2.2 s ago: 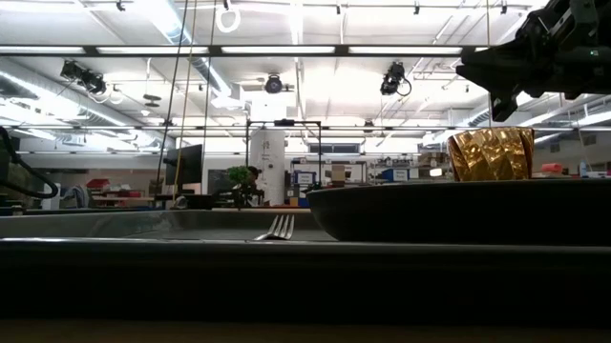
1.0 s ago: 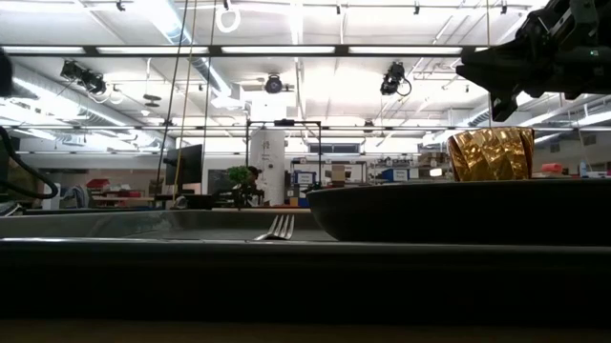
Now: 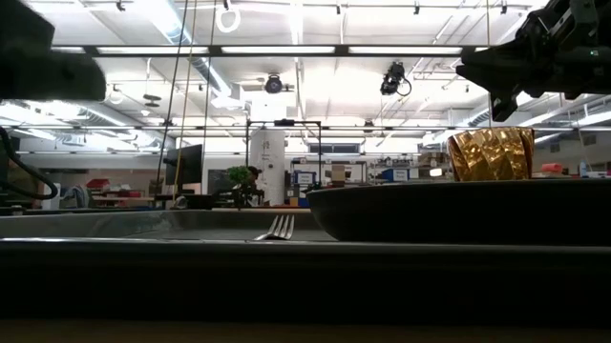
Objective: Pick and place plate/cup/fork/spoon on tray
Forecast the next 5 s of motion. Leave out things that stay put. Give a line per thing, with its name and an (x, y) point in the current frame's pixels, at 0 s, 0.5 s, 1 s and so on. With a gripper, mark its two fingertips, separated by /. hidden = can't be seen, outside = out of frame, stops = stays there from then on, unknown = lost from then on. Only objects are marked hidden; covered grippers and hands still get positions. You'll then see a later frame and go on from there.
metal spoon with wooden handle: hidden hidden hidden hidden hidden hidden hidden hidden (27, 204) (85, 181) (177, 188)
metal fork: (276, 230) (278, 230) (279, 230) (279, 230) (282, 230) (295, 230) (306, 230) stops
dark plate: (464, 212) (466, 212) (467, 212) (467, 212) (469, 213) (478, 213) (485, 213) stops
gold foil cup: (492, 170) (492, 170) (493, 170) (493, 170) (494, 170) (500, 171) stops
robot's left gripper: outside outside outside outside outside outside outside outside outside (69, 185)/(87, 186) (202, 191)/(216, 190)

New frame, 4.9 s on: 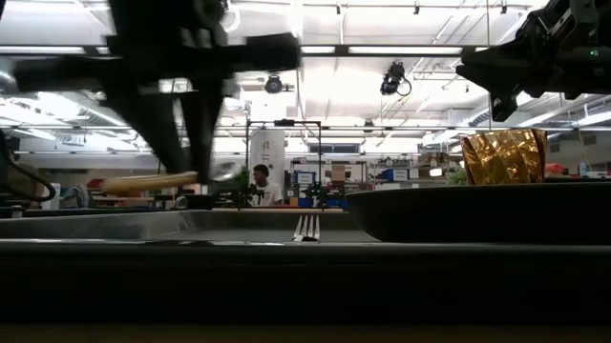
metal spoon with wooden handle: (172, 179) (199, 226) (218, 230) (223, 228) stops
robot's left gripper: (180, 185)/(195, 184) (207, 233)/(223, 232) (202, 240)/(231, 237) (208, 208)/(234, 208) (343, 147)/(349, 155) (430, 64)/(431, 75) outside outside outside outside outside

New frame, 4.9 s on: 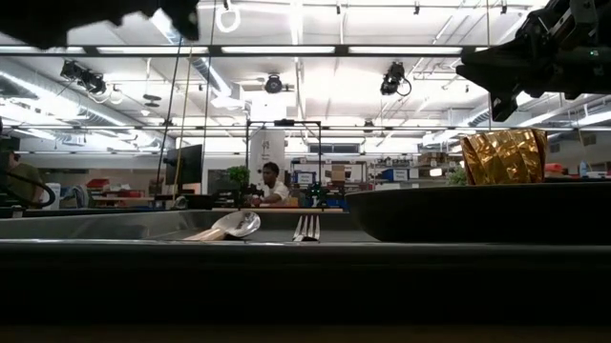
robot's left gripper: outside (166, 41)/(150, 26) (151, 110)/(136, 102) (162, 112)/(153, 103) (168, 108)/(161, 100) (163, 78)/(156, 68) (163, 77)/(156, 67) (165, 77)/(158, 68) (164, 77)/(158, 67) (165, 77)/(158, 68) (168, 83)/(164, 75)
robot's right gripper: (459, 61)/(455, 69) (459, 61)/(455, 69) (459, 61)/(455, 69) (459, 60)/(455, 69) (460, 86)/(457, 94) (470, 126)/(466, 131) (468, 114)/(464, 120) (475, 76)/(470, 84) (478, 63)/(473, 71) stops

